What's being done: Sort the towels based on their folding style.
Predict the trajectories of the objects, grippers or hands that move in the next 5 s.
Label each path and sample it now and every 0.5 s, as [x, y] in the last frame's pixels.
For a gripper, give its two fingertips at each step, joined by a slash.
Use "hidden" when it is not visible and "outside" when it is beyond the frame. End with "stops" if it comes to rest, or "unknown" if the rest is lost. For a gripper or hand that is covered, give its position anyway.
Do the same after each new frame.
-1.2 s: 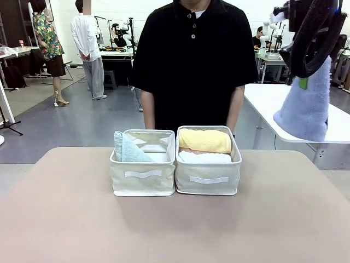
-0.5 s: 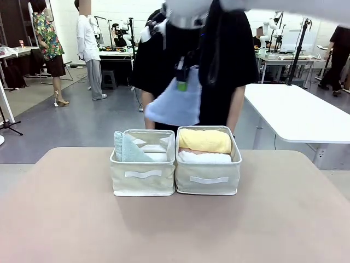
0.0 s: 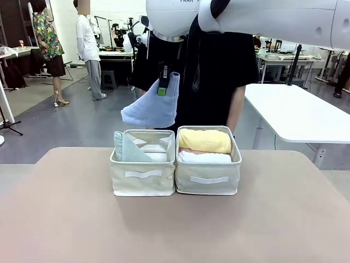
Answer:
blue folded towel: [155, 106] [155, 113] [153, 121] [153, 130] [155, 142] [157, 149] [157, 148] stops
robot's right gripper: [160, 91]/[160, 94] [161, 94]/[161, 98] [157, 107]/[157, 110] [155, 119]/[156, 121] [157, 132]/[157, 134] [157, 143]/[158, 145] [157, 139]/[158, 144] [156, 134]/[158, 144] [156, 129]/[158, 140] [206, 68]/[205, 81] [272, 108]/[273, 122]

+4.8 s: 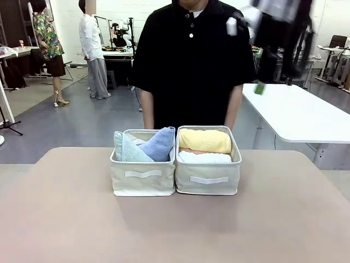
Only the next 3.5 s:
robot's right gripper: [256, 80]/[256, 94] [266, 127]/[266, 142] [270, 124]/[270, 139] [273, 114]/[281, 128] outside outside outside outside

